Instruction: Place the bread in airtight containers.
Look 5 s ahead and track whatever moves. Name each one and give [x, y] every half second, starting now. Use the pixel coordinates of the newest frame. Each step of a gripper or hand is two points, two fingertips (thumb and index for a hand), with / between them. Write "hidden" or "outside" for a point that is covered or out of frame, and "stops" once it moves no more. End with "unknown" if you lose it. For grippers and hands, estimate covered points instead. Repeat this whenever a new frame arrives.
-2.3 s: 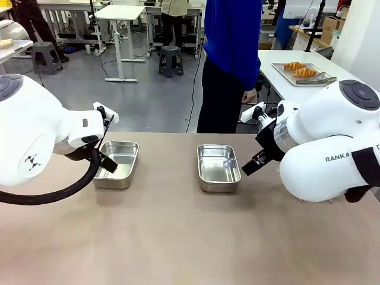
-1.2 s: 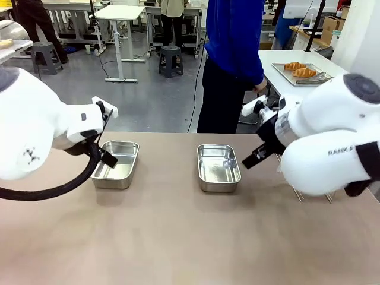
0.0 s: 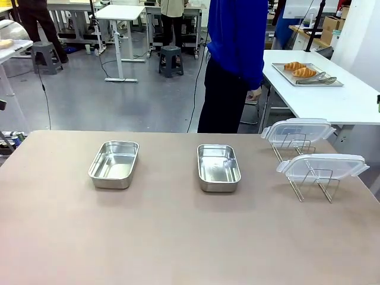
golden croissant: [304, 72] [304, 72] [304, 72] [304, 72] [304, 72] [301, 67] [282, 59] [241, 59] [192, 69] [156, 76] [148, 85]
golden croissant: [294, 66] [294, 66] [294, 66] [294, 66] [294, 66] [293, 61] [285, 54] [260, 57] [220, 69] [188, 77] [182, 85]
metal baking tray: [306, 74] [306, 74] [306, 74] [306, 74] [306, 74] [301, 69] [282, 63] [245, 63] [197, 73] [160, 82] [152, 90]
metal tongs: [317, 79] [317, 79] [317, 79] [317, 79] [317, 79] [312, 74] [279, 63] [222, 61] [164, 69] [123, 77] [114, 85]
hand on the left: [249, 97]/[251, 102] [247, 99]/[249, 103] [247, 100]/[249, 105] [264, 89]/[264, 94] [302, 75]/[300, 82] [309, 75]/[306, 83] [270, 67]/[266, 74] [208, 61]/[205, 66] [150, 66]/[146, 72] [110, 72]/[106, 77] [101, 79]/[97, 84]
hand on the right: outside outside outside outside outside [282, 56]/[285, 58] [281, 48]/[285, 51] [269, 53]/[274, 56] [237, 66]/[242, 71] [207, 71]/[214, 79] [202, 79]/[208, 87]

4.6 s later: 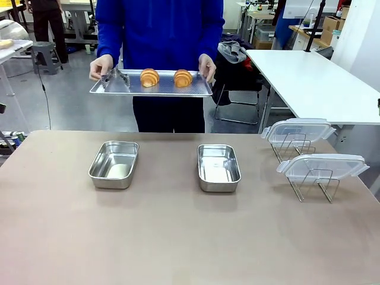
golden croissant: [149, 78] [148, 86] [157, 85] [165, 81] [168, 78] stops
golden croissant: [182, 78] [182, 87] [191, 87] [198, 82] [201, 78] stops
metal baking tray: [153, 83] [152, 91] [161, 91] [169, 86] [173, 83] stops
metal tongs: [116, 79] [113, 87] [122, 85] [132, 81] [136, 77] stops
hand on the left: [103, 74]/[99, 78] [101, 81]/[96, 85] [110, 80]/[105, 84] [119, 76]/[115, 81] [124, 73]/[119, 79] [126, 72]/[121, 77] stops
hand on the right: [202, 72]/[208, 80] [202, 80]/[208, 89] [210, 79]/[217, 88] [219, 75]/[225, 84] [223, 75]/[227, 82] stops
robot's left gripper: outside/[5, 111] outside/[5, 111] outside/[5, 111] [14, 111]/[17, 102] [64, 87]/[46, 86] [72, 92]/[47, 96] [87, 101]/[63, 106] [107, 121]/[82, 127] [109, 147]/[83, 150] [110, 160]/[85, 162] [107, 164]/[90, 164]
robot's right gripper: [379, 104]/outside [379, 104]/outside [379, 104]/outside [363, 94]/[361, 99] [295, 81]/[274, 80] [290, 98]/[265, 98] [277, 108]/[251, 109] [252, 137]/[224, 138] [247, 153]/[220, 153] [243, 165]/[217, 164] [239, 168]/[222, 168]

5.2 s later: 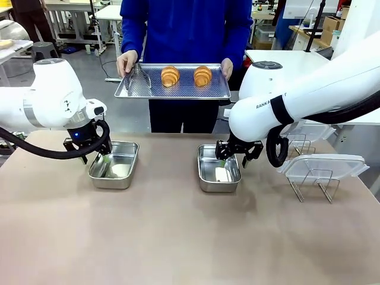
stainless steel container: [114, 164] [112, 163] [109, 165] [111, 148] [112, 130] stops
stainless steel container: [218, 168] [218, 168] [219, 169] [229, 154] [244, 133] [248, 129] stops
golden croissant: [170, 77] [170, 75] [171, 74] [170, 73] [168, 73] [169, 73] [171, 75] [168, 79] [160, 79] [137, 83] [125, 114]
metal baking tray: [174, 81] [174, 80] [175, 79] [174, 78] [173, 78] [173, 77] [176, 79] [174, 84] [171, 86] [174, 87] [181, 86]
metal tongs: [138, 76] [138, 75] [139, 74] [139, 73] [136, 72] [137, 72] [142, 70] [154, 57] [158, 64] [135, 66] [128, 85]
hand on the left: [128, 71]/[123, 76] [128, 69]/[123, 75] [129, 68]/[123, 74] [129, 67]/[123, 73] [128, 66]/[122, 73] [132, 66]/[122, 72] [147, 65]/[130, 70] [155, 51]/[144, 59] [160, 56]/[147, 62] [142, 58]/[126, 64] [136, 73]/[120, 78]
robot's left gripper: [101, 165]/[96, 165] [103, 166]/[95, 166] [99, 167]/[99, 167] [102, 152]/[101, 152] [102, 132]/[101, 133] stops
robot's right gripper: [234, 170]/[229, 169] [238, 171]/[230, 171] [235, 171]/[234, 171] [244, 157]/[243, 157] [265, 133]/[263, 133] stops

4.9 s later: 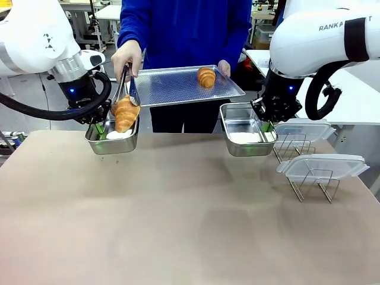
stainless steel container: [113, 128] [113, 128] [110, 133] [104, 146] [99, 160] [101, 173] [103, 175] stops
golden croissant: [126, 113] [123, 116] [118, 123] [112, 136] [108, 150] [109, 163] [110, 166] stops
golden croissant: [206, 77] [205, 79] [199, 79] [185, 77] [176, 74] [186, 71] [193, 69] [196, 69] [194, 67] [201, 58] [225, 86]
metal baking tray: [181, 86] [180, 87] [173, 86] [157, 83] [147, 80] [157, 77] [164, 76] [168, 76] [167, 77] [177, 75] [185, 72]
metal tongs: [126, 88] [134, 72] [133, 64] [119, 71] [110, 76] [119, 74] [135, 65] [162, 53] [184, 56] [188, 49] [210, 68]
hand on the left: [135, 75]/[119, 81] [141, 64]/[125, 69] [140, 60]/[124, 63] [127, 66]/[109, 69] [118, 71]/[100, 73] [127, 69]/[108, 71] [141, 59]/[125, 65] [163, 46]/[151, 57] [180, 47]/[172, 56] [181, 39]/[175, 49] [201, 48]/[193, 61]
hand on the right: [226, 74]/[229, 77] [225, 75]/[228, 78] [219, 75]/[223, 79] [205, 74]/[209, 78] [197, 72]/[201, 77] [207, 69]/[211, 73] [214, 67]/[218, 71] [217, 67]/[221, 71] [213, 65]/[217, 69] [223, 66]/[227, 70] [229, 65]/[232, 68]
robot's left gripper: [103, 133]/[102, 133] [103, 133]/[102, 133] [103, 133]/[102, 133] [99, 139]/[99, 139] [88, 165]/[87, 165] [91, 176]/[90, 176] [101, 176]/[85, 178] [101, 166]/[77, 168] [79, 131]/[54, 131] [12, 124]/[7, 111] [0, 115]/[2, 97]

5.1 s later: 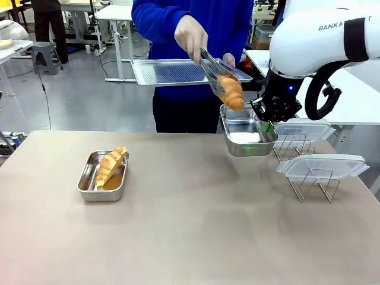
stainless steel container: [248, 129] [248, 129] [248, 129] [245, 133] [235, 146] [226, 157] [224, 161] [223, 164] stops
golden croissant: [230, 91] [243, 123] [239, 131] [237, 135] [227, 147] [218, 158] [217, 162] [215, 166] stops
metal baking tray: [187, 72] [191, 74] [187, 76] [167, 78] [146, 81] [153, 75] [183, 63] [214, 51] [240, 51] [263, 58] [286, 65]
metal tongs: [215, 71] [228, 95] [197, 81] [135, 71] [106, 77] [116, 71] [158, 60] [200, 50] [235, 51] [265, 60] [296, 68]
hand on the left: [205, 50]/[197, 64] [222, 66]/[214, 85] [191, 62]/[183, 76] [137, 66]/[124, 73] [116, 72]/[97, 74] [123, 67]/[107, 70] [153, 59]/[146, 65] [183, 51]/[185, 60] [218, 53]/[221, 63] [257, 62]/[257, 70] [295, 71]/[293, 77]
hand on the right: [230, 65]/[233, 68] [232, 65]/[235, 68] [228, 66]/[231, 69] [213, 70]/[217, 74] [197, 74]/[201, 78] [200, 68]/[203, 73] [216, 54]/[217, 58] [232, 39]/[231, 44] outside outside outside
robot's right gripper: [266, 131]/[265, 131] [266, 131]/[265, 131] [266, 131]/[265, 131] [266, 132]/[264, 132] [251, 151]/[250, 151] [239, 163]/[238, 162] [237, 167]/[236, 167] [245, 168]/[229, 167] [251, 160]/[228, 158] [268, 109]/[242, 108] [286, 84]/[269, 88]

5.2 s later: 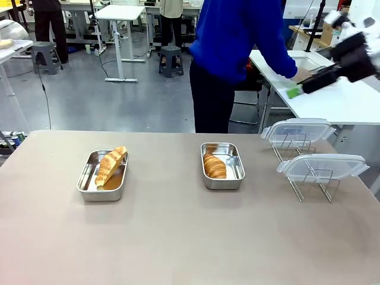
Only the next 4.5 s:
metal baking tray: [295, 68] [298, 71] [302, 74] stops
metal tongs: [308, 72] [311, 75] [315, 78] stops
hand on the left: [311, 74]/[307, 80] [298, 75]/[295, 81] [286, 76]/[283, 82] [264, 84]/[263, 89] [241, 96]/[245, 101] [246, 93]/[250, 97] [244, 103]/[248, 108] [225, 99]/[227, 104] [202, 90]/[201, 95] [177, 90]/[175, 95]
hand on the right: outside outside [267, 57]/[265, 61] outside outside outside outside outside outside [234, 89]/[236, 93]
robot's right gripper: [300, 90]/[291, 96] [308, 95]/[306, 106] [309, 97]/[308, 109] [309, 97]/[308, 109] [311, 104]/[313, 121] [322, 127]/[334, 153] [329, 142]/[337, 167] [323, 154]/[327, 166] [322, 156]/[325, 166] [322, 159]/[324, 163]

